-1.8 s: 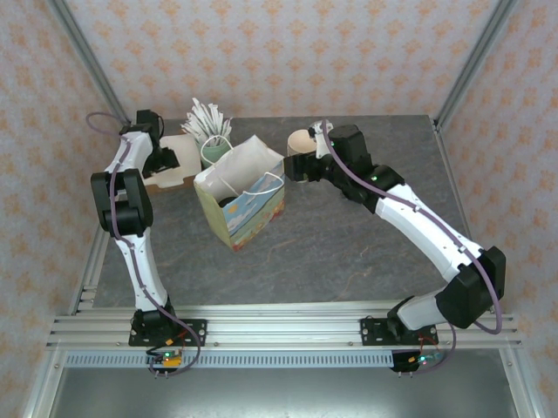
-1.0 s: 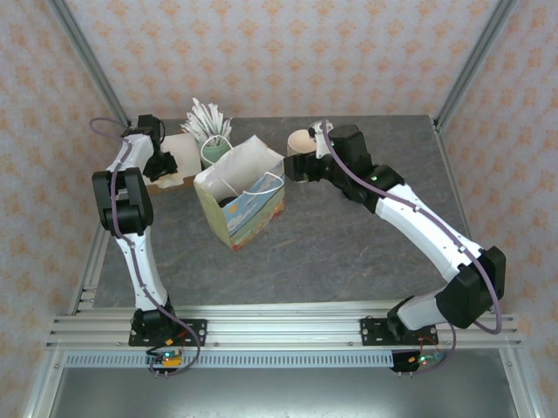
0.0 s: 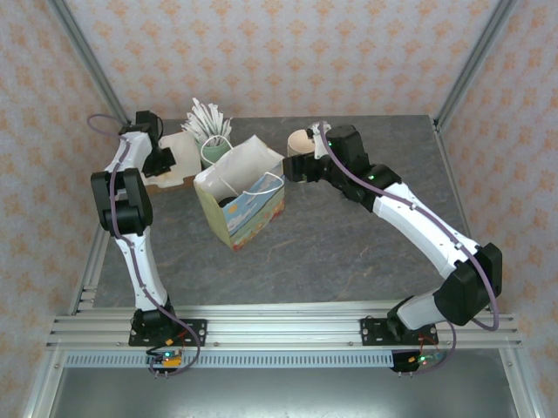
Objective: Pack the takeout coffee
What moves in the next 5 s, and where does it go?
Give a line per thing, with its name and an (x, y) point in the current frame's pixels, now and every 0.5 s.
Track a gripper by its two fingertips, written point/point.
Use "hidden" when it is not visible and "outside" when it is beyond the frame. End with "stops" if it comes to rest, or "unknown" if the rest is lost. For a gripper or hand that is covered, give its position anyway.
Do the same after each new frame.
white paper napkin: (168, 158) (159, 147) (150, 137) (138, 111) (173, 106) (206, 121) (225, 137) (238, 149) (251, 156) (254, 165) (254, 171)
robot's left gripper: (164, 173)/(164, 173) (141, 142)/(141, 142) (125, 128)/(126, 128) (104, 97)/(104, 97) (130, 85)/(130, 85) (177, 92)/(177, 92) (199, 103)/(199, 103) (208, 123)/(208, 124) (223, 146)/(223, 147) (219, 155)/(234, 159) (226, 150)/(249, 165)
robot's right gripper: (286, 163)/(311, 156) (286, 162)/(311, 155) (287, 160)/(312, 154) (291, 153)/(318, 147) (298, 143)/(326, 139) (313, 137)/(341, 135) (313, 137)/(342, 136) stops

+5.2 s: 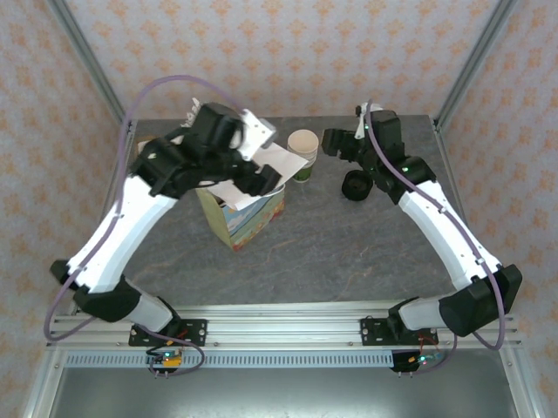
white paper napkin: (254, 171) (254, 171) (243, 171) (242, 171) (240, 172) (228, 169) (236, 179) stops
robot's left gripper: (252, 154)/(275, 175) (279, 157)/(294, 171) (261, 152)/(261, 152) (250, 151)/(251, 152) (238, 146)/(238, 146) (223, 145)/(224, 145) (249, 163)/(249, 163) (251, 152)/(263, 160) (170, 140)/(198, 142) (119, 191)/(151, 175) (142, 193)/(173, 182)
robot's right gripper: (329, 135)/(358, 138) (341, 135)/(369, 141) (340, 138)/(368, 143) (338, 139)/(365, 144) (336, 139)/(364, 144) (336, 139)/(363, 144) (335, 139)/(362, 145) (335, 139)/(362, 144) (362, 143)/(395, 152) (406, 164)/(438, 178) (387, 176)/(418, 185)

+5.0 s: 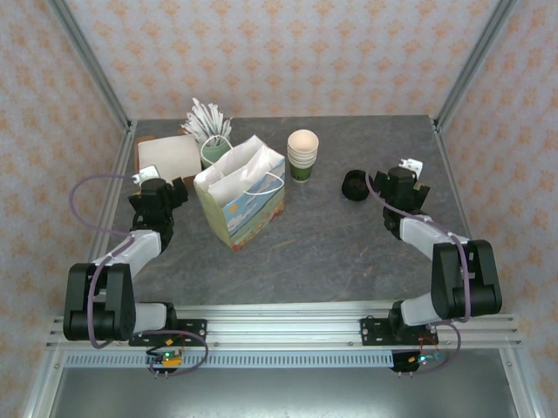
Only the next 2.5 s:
robot's left gripper: (143, 193)/(173, 182) (146, 190)/(176, 179) (150, 188)/(181, 179) (156, 201)/(186, 194) (161, 198)/(192, 192) (160, 197)/(191, 190)
robot's right gripper: (387, 175)/(417, 185) (374, 172)/(404, 178) (374, 176)/(404, 181) (374, 191)/(403, 197) stops

